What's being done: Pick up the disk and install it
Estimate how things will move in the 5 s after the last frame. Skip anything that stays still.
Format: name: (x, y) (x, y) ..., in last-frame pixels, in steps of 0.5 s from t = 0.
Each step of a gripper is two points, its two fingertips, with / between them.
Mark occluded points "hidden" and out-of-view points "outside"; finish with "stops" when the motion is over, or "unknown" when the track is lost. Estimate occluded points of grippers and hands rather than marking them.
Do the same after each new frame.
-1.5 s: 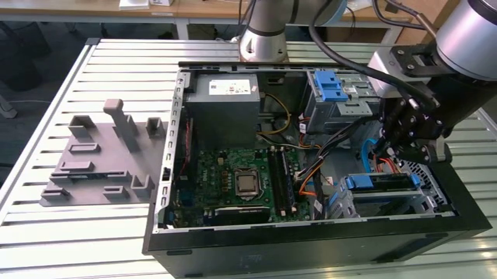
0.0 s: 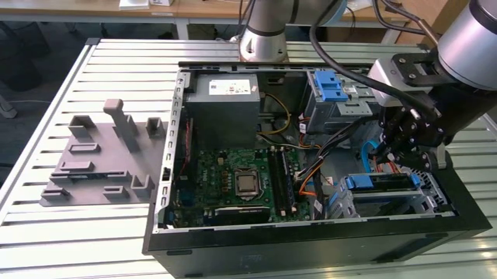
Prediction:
gripper: (381, 156)/(383, 159) (381, 156)/(383, 160) (382, 159)/(384, 163) (382, 162)/(384, 165) (382, 163)/(384, 166) (382, 163)/(384, 167) (383, 165)/(384, 168) (383, 166)/(385, 170) (384, 168)/(385, 172) stops

